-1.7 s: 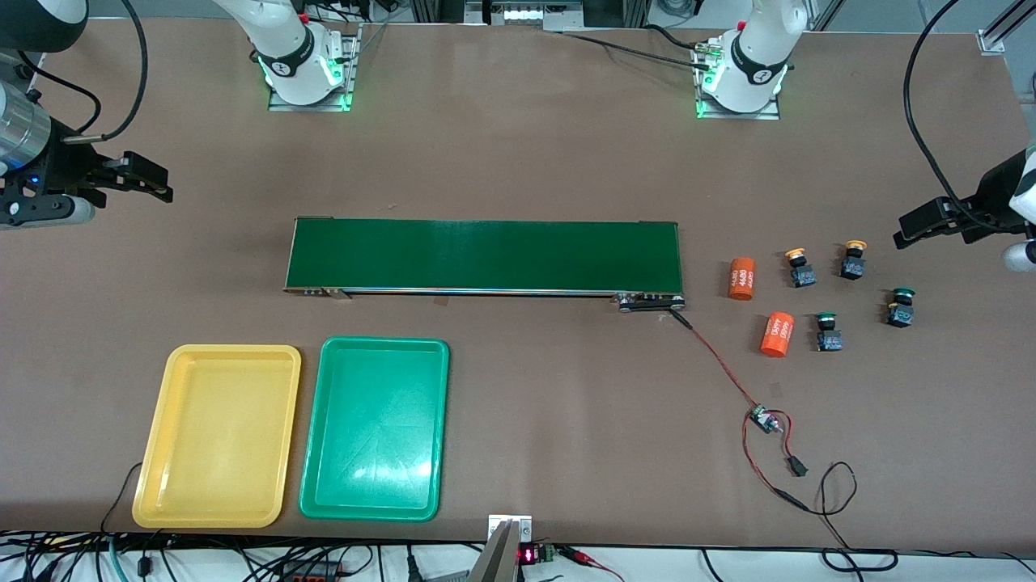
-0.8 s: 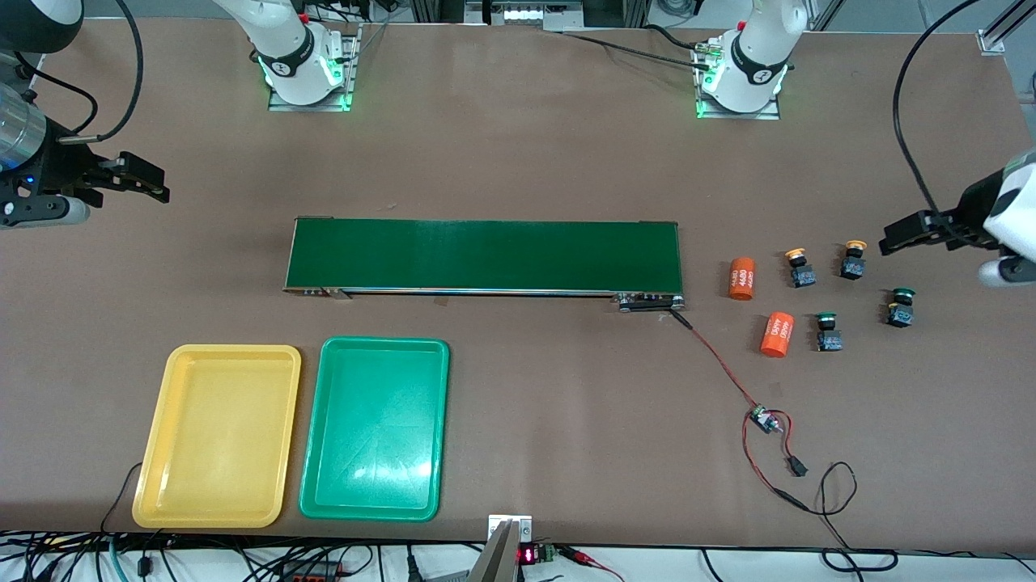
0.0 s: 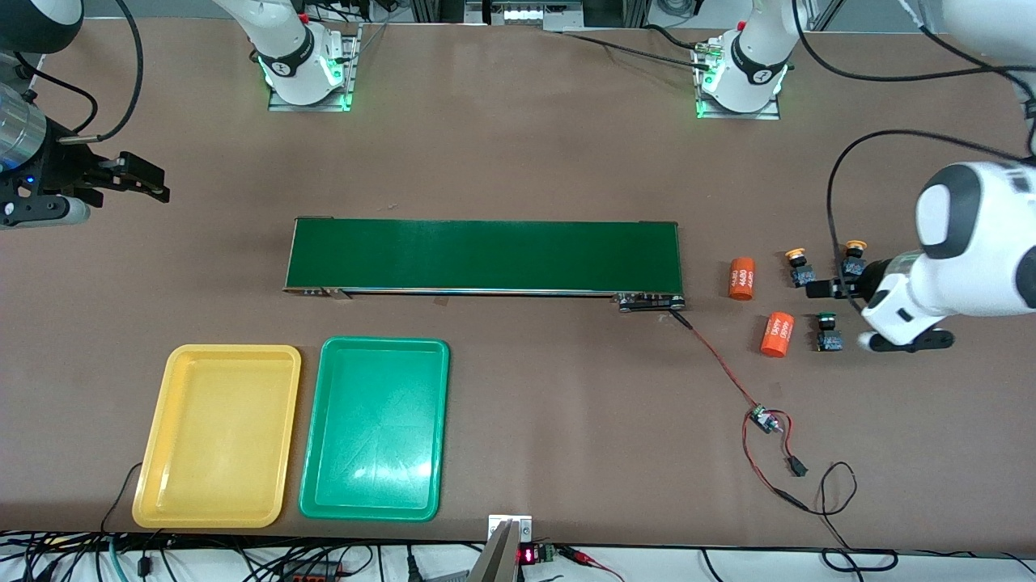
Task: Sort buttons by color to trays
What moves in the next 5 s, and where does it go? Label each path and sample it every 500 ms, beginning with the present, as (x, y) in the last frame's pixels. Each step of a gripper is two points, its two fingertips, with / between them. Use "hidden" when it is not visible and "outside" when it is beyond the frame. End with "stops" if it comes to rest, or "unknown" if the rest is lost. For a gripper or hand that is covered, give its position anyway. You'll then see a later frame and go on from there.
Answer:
orange cylinder: (777, 335) (777, 335) (776, 335) (772, 334) (751, 318) (704, 279) (662, 247) (633, 241) (624, 248) (615, 254) (604, 253)
robot's left gripper: (808, 290)/(856, 287) (774, 312)/(816, 322) (756, 321)/(795, 338) (762, 327)/(784, 337) (746, 294)/(767, 307) (672, 236)/(686, 256) (659, 232)/(660, 255) (635, 232)/(635, 254) (647, 239)/(649, 282) (756, 282)/(778, 324) (813, 299)/(857, 321)

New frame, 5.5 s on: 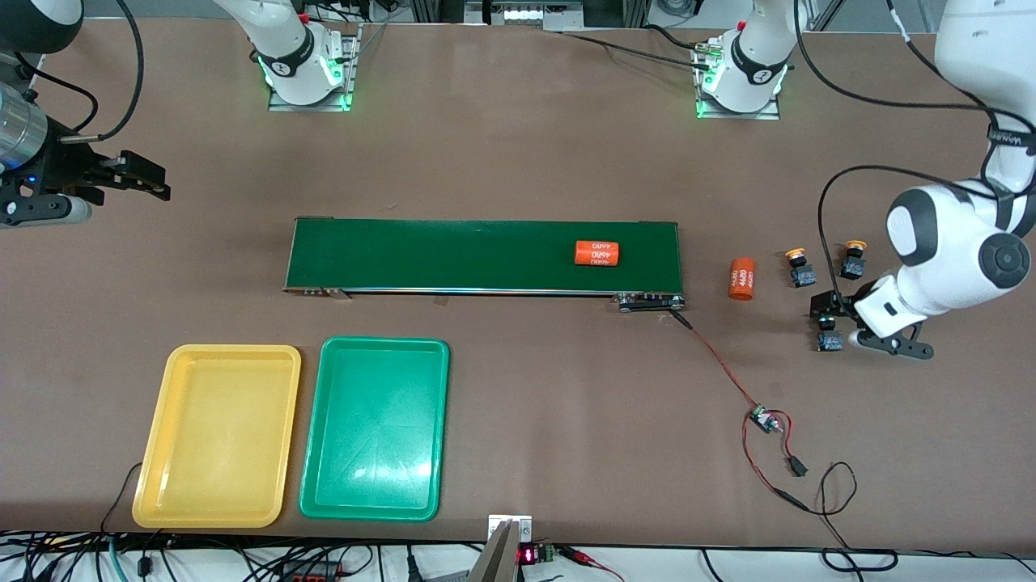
orange cylinder: (596, 252) (588, 252) (578, 252) (568, 252) (558, 252) (547, 252) (538, 252) (529, 252) (519, 252) (510, 251) (501, 251)
green-capped push button: (827, 331) (827, 331) (827, 331) (827, 329) (822, 323) (749, 286) hidden hidden hidden hidden (611, 254)
robot's left gripper: (813, 315)/(856, 324) (810, 332)/(851, 340) (814, 334)/(851, 340) (818, 335)/(837, 338) (814, 323)/(831, 328) (743, 290)/(761, 295) (653, 259)/(671, 265) (627, 255)/(644, 262) (616, 254)/(633, 260) (622, 260)/(659, 271) (725, 282)/(768, 282)

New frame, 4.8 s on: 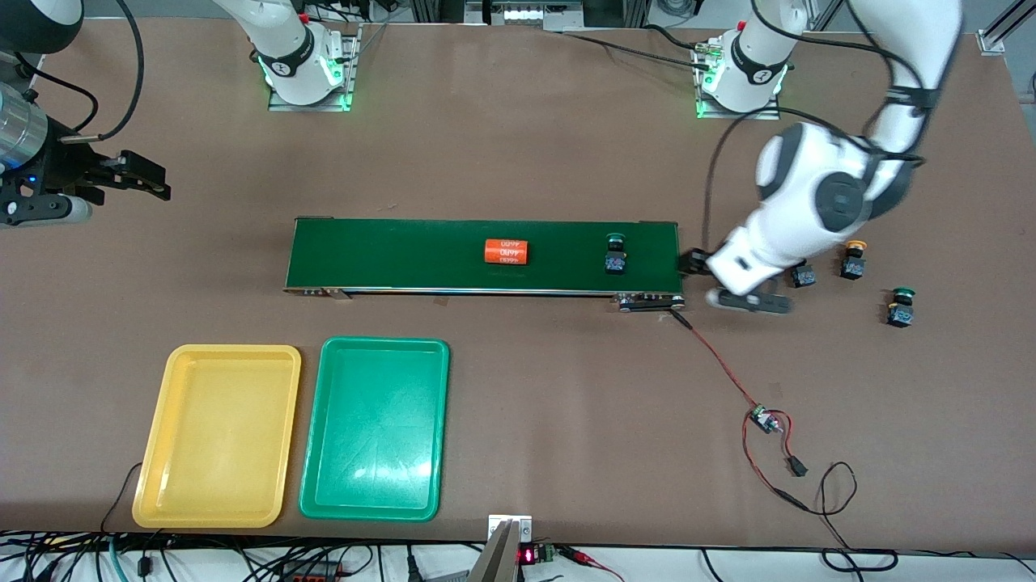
orange cylinder: (505, 251) (496, 251) (486, 251) (476, 251) (467, 251) (458, 251) (448, 251) (438, 251) (430, 251) (421, 250) (411, 250)
green-capped push button: (615, 254) (606, 254) (596, 254) (586, 254) (576, 254) (567, 254) (558, 253) (548, 252) (539, 252) (529, 252) (520, 252)
yellow-capped push button: (800, 267) (800, 267) (800, 267) (800, 267) (800, 267) (789, 267) (751, 261) (713, 255) hidden hidden hidden
robot's left gripper: (681, 274)/(726, 280) (772, 280)/(813, 274) (784, 264)/(821, 256) (785, 268)/(822, 261) (783, 269)/(813, 264) (790, 270)/(806, 267) (787, 277)/(806, 277) (713, 261)/(733, 265) (638, 247)/(657, 250) (608, 255)/(629, 258) (637, 282)/(682, 281)

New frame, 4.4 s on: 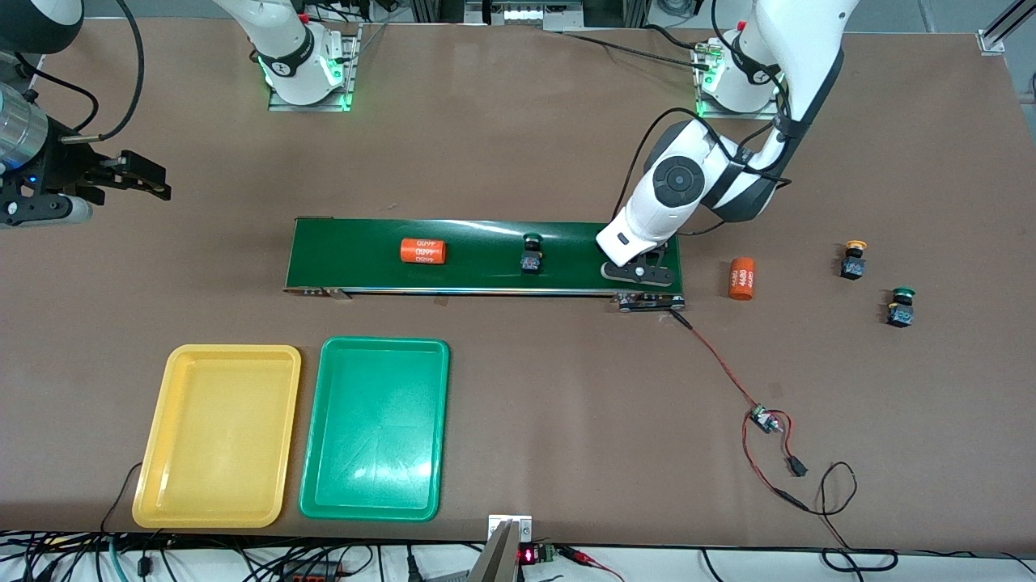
orange cylinder: (422, 251) (412, 250) (402, 249) (393, 249) (383, 249) (374, 249) (366, 249) (357, 249) (347, 249) (338, 249) (333, 249)
orange cylinder: (741, 278) (741, 278) (741, 278) (742, 279) (743, 280) (745, 281) (727, 282) (678, 266) (659, 255) (649, 251) (641, 253)
green-capped push button: (531, 252) (522, 252) (512, 252) (503, 252) (493, 252) (484, 252) (474, 252) (466, 252) (456, 252) (447, 251) (438, 251)
yellow-capped push button: hidden hidden hidden (592, 255) (582, 254) (573, 254) (564, 254) (555, 254) (545, 254) (536, 254) (527, 254)
robot's left gripper: (611, 255)/(629, 257) (617, 272)/(660, 274) (720, 299)/(763, 295) (731, 281)/(772, 284) (728, 273)/(766, 278) (734, 276)/(754, 280) (721, 272)/(742, 284) (684, 255)/(695, 277) (655, 242)/(661, 264) (649, 239)/(653, 261) (646, 235)/(651, 266)
robot's right gripper: (105, 199)/(166, 195) (105, 199)/(166, 195) (112, 200)/(173, 194) (126, 203)/(186, 196) (140, 215)/(198, 208) (151, 224)/(209, 216) (155, 221)/(212, 213) (155, 220)/(212, 212) (155, 219)/(213, 211) (193, 228)/(248, 217) (299, 257)/(350, 253)

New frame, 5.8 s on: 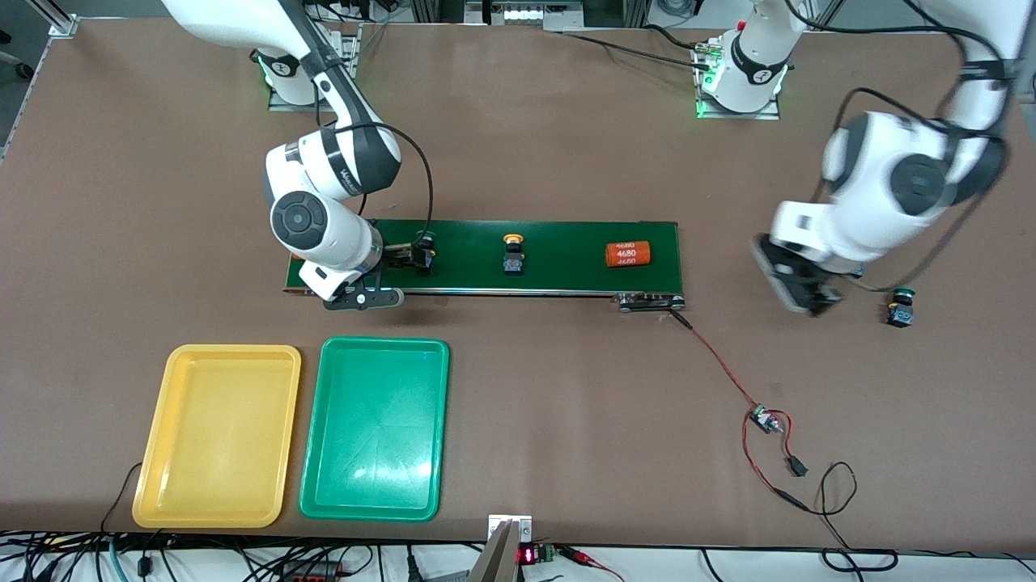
orange cylinder: hidden (304, 247) (295, 247) (290, 247) hidden (245, 256) stops
orange cylinder: (628, 254) (617, 252) (609, 252) (600, 252) (591, 252) (582, 252) (573, 252) (565, 252) (556, 252) (546, 251) (536, 251)
green-capped push button: (422, 251) (413, 251) (407, 258) (390, 292) (366, 354) (358, 382) stops
yellow-capped push button: (513, 254) (504, 254) (494, 254) (486, 254) (477, 253) (467, 252) (460, 252) (451, 252) (441, 252) (432, 252) (422, 252)
yellow-capped push button: hidden (853, 259) (853, 259) (853, 259) (853, 259) (853, 259) (846, 267) (790, 261) (738, 252) hidden hidden
robot's left gripper: (764, 264)/(790, 306) (858, 269)/(897, 292) (844, 267)/(880, 278) (834, 259)/(868, 269) (833, 256)/(864, 266) (842, 258)/(858, 264) (838, 266)/(855, 273) (792, 266)/(811, 272) (712, 254)/(732, 260) (656, 243)/(676, 247) (632, 251)/(651, 254)
robot's right gripper: (368, 268)/(412, 265) (381, 258)/(424, 256) (395, 259)/(417, 258) (379, 297)/(398, 297) (363, 374)/(383, 375) (342, 395)/(361, 394) (325, 402)/(362, 401) (308, 365)/(358, 365) (341, 307)/(390, 308) (363, 266)/(410, 270) (379, 265)/(422, 267)

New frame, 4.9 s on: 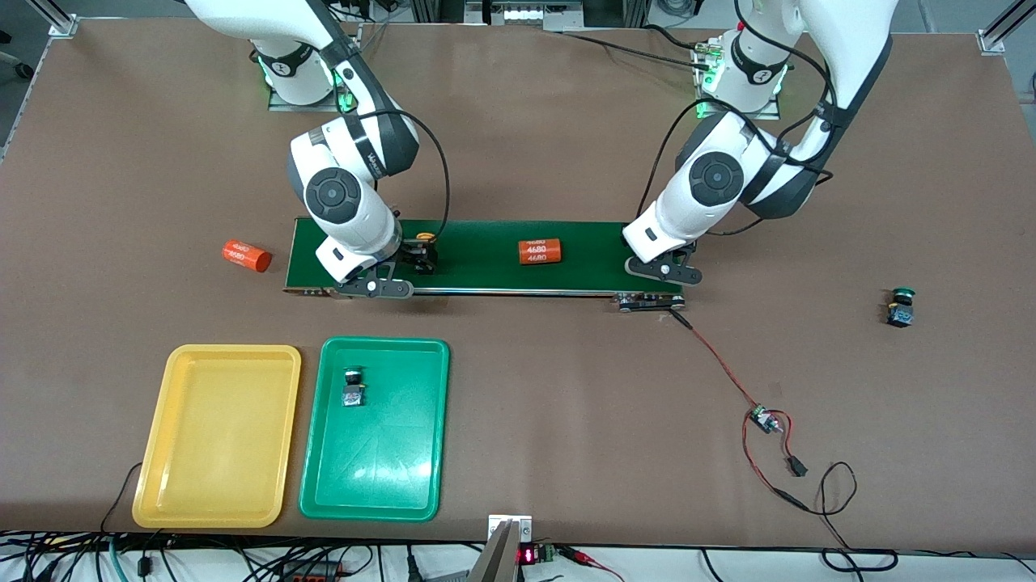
orange cylinder: (539, 251) (529, 251) (520, 251) (511, 251) (501, 251) (492, 251) (483, 251) (474, 251) (464, 251) (456, 251) (447, 251)
yellow-capped push button: (424, 252) (416, 252) (392, 262) (332, 292) (274, 327) (225, 375) (200, 385) stops
yellow-capped push button: hidden hidden hidden hidden (610, 249) (600, 249) (592, 249) (584, 249) (574, 249) (565, 249) (555, 249)
robot's left gripper: (635, 249)/(654, 253) (628, 250)/(647, 254) (615, 251)/(648, 257) (727, 294)/(772, 290) (850, 296)/(893, 296) (903, 295)/(948, 300) (887, 291)/(929, 302) (880, 290)/(919, 304) (879, 293)/(917, 309) (884, 295)/(916, 309) (883, 292)/(897, 297)
robot's right gripper: (378, 263)/(422, 266) (380, 267)/(423, 269) (389, 262)/(417, 261) (363, 278)/(382, 279) (267, 336)/(287, 336) (217, 399)/(238, 398) (187, 390)/(207, 389) (183, 395)/(212, 394) (165, 382)/(211, 379) (162, 325)/(212, 325) (171, 261)/(223, 263)

